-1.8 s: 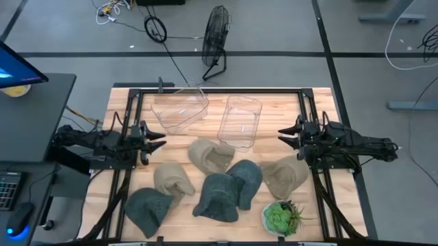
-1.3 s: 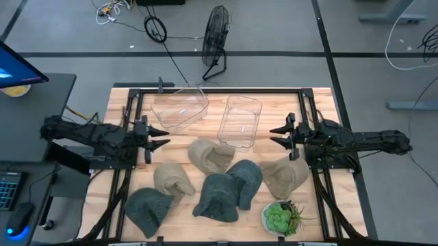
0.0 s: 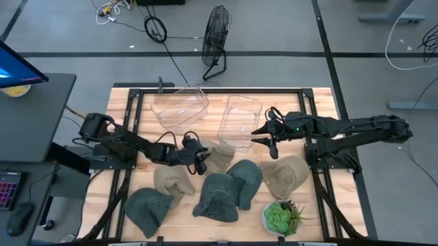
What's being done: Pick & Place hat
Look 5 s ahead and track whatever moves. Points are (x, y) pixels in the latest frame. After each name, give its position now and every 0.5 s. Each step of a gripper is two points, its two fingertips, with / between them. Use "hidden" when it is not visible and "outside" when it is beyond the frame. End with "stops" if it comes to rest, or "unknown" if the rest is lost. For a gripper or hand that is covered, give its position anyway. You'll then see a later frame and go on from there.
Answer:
tan cap: (211, 156) (211, 156) (208, 149) (194, 116) (185, 105) (184, 109) (185, 111) (185, 111) (184, 111) stops
robot's left gripper: (208, 150)/(210, 155) (208, 152)/(208, 152) (202, 142)/(202, 142) (188, 103)/(189, 103) (177, 99)/(178, 99) (178, 106)/(179, 106) (177, 104)/(181, 106) (194, 116)/(195, 117) (193, 110)/(193, 110) (193, 110)/(193, 110) (201, 120)/(201, 121)
robot's right gripper: (251, 140)/(251, 134) (251, 140)/(251, 134) (252, 140)/(252, 134) (252, 141)/(252, 135) (252, 141)/(252, 135) (252, 141)/(252, 135) (253, 142)/(253, 135) (253, 142)/(253, 135) (253, 142)/(253, 136) (252, 144)/(252, 138) (264, 163)/(263, 157)

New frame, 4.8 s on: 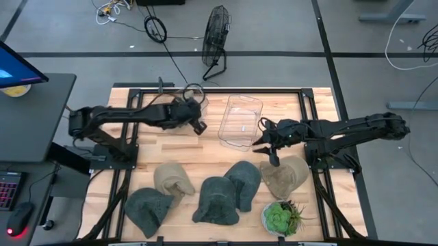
tan cap: (284, 176) (284, 176) (284, 176) (286, 176) (271, 133) (248, 116) (246, 121) (245, 126) stops
robot's left gripper: (199, 113)/(199, 114) (202, 121)/(204, 124) (201, 120)/(204, 125) (201, 120)/(204, 125) (201, 120)/(204, 125) (201, 120)/(204, 125) (201, 120)/(204, 125) (202, 122)/(204, 126) (190, 144)/(191, 150) (175, 179)/(176, 185) (172, 177)/(174, 186)
robot's right gripper: (254, 153)/(253, 147) (274, 165)/(274, 159) (273, 166)/(274, 158) (275, 166)/(275, 165) (258, 128)/(258, 128) (241, 113)/(241, 112) (241, 130)/(241, 130) (243, 134)/(241, 130) (236, 153)/(235, 145) (234, 163)/(233, 155) (234, 163)/(233, 155)

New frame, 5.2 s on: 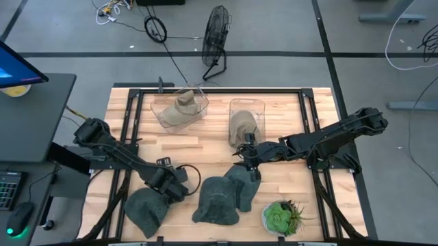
tan cap: (244, 128) (244, 128) (244, 128) (244, 128) (244, 128) (244, 128) (244, 128) (247, 128) (249, 126) (236, 118) (209, 104)
tan cap: (173, 183) (174, 180) (185, 171) (198, 163) (194, 164) (188, 167) (181, 170) stops
robot's left gripper: (172, 177)/(174, 186) (173, 176)/(174, 179) (188, 164)/(188, 165) (201, 158)/(201, 158) (193, 157)/(194, 158) (180, 166)/(181, 167) (178, 162)/(179, 164) (178, 164)/(179, 165) (176, 164)/(179, 169) (181, 155)/(184, 163) (174, 137)/(179, 144)
robot's right gripper: (234, 163)/(233, 155) (234, 163)/(233, 156) (225, 165)/(225, 157) (218, 168)/(217, 160) (219, 167)/(219, 159) (234, 142)/(234, 134) (243, 127)/(244, 121) (243, 129)/(243, 126) (248, 126)/(248, 126) (243, 111)/(243, 111) (217, 95)/(217, 95)

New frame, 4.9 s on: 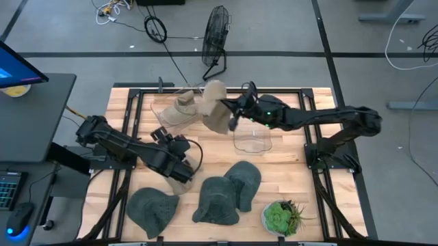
tan cap: (215, 107) (192, 100) (181, 104) (181, 106) (180, 107) (180, 106) (178, 105) (173, 103) (173, 105) (178, 103) (177, 104)
robot's left gripper: (175, 139)/(180, 146) (174, 133)/(179, 141) (174, 134)/(179, 142) (173, 135)/(179, 142) (173, 125)/(180, 131) (178, 115)/(181, 117) (183, 120)/(183, 120) (174, 114)/(174, 114) (166, 117)/(166, 117) (174, 115)/(174, 115) (179, 149)/(179, 149)
robot's right gripper: (221, 99)/(221, 99) (195, 88)/(195, 88) (189, 95)/(189, 95) (189, 95)/(192, 94) (200, 94)/(204, 89) (260, 69)/(261, 69) (268, 79)/(268, 79) (253, 109)/(254, 109) (246, 122)/(246, 122) (245, 123)/(245, 123) (243, 131)/(243, 131)

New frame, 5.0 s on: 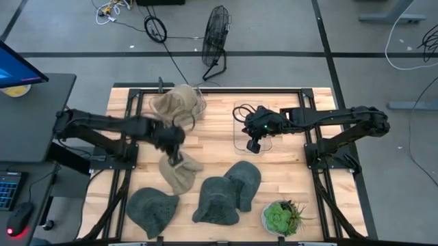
tan cap: (180, 171) (180, 171) (179, 162) (176, 139) (173, 116) (174, 102) (181, 102) (186, 104) (185, 109) stops
robot's left gripper: (179, 149)/(179, 149) (177, 165)/(180, 170) (176, 165)/(179, 169) (171, 151)/(171, 151) (174, 119)/(174, 119) (184, 91)/(184, 91) (181, 98)/(181, 98) (190, 100)/(190, 100) (189, 110)/(189, 110) (190, 104)/(189, 109) (187, 107)/(189, 116)

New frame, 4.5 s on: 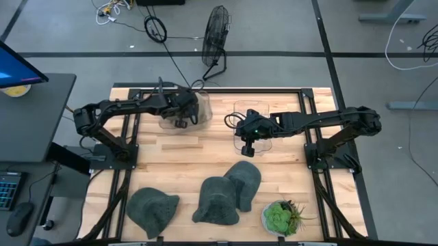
tan cap: (185, 109) (184, 110) (183, 111) (185, 112) (183, 118) (177, 124) stops
dark green cap: (243, 183) (243, 183) (243, 183) (243, 183) (243, 183) (243, 183) (243, 183) (243, 183) (244, 184) (251, 183) (252, 171)
dark green cap: (216, 202) (216, 202) (216, 202) (216, 202) (216, 202) (216, 202) (216, 202) (216, 202) (216, 203) (225, 204) (232, 205)
clear plastic bin: (185, 112) (184, 112) (183, 113) (185, 114) (184, 122) (177, 126) stops
robot's left gripper: (190, 104)/(189, 109) (187, 107)/(189, 116) (187, 98)/(188, 98) (193, 106)/(193, 106) (190, 110)/(190, 110) (183, 110)/(183, 110) (190, 122)/(190, 122) (204, 158)/(204, 158) stops
robot's right gripper: (236, 135)/(236, 135) (236, 135)/(236, 135) (235, 137)/(235, 137) (232, 136)/(232, 136) (233, 137)/(233, 136) (234, 137)/(234, 137) (237, 161)/(237, 156) (236, 178)/(237, 170) (236, 177)/(237, 173) (245, 178)/(245, 177) (245, 161)/(245, 160)

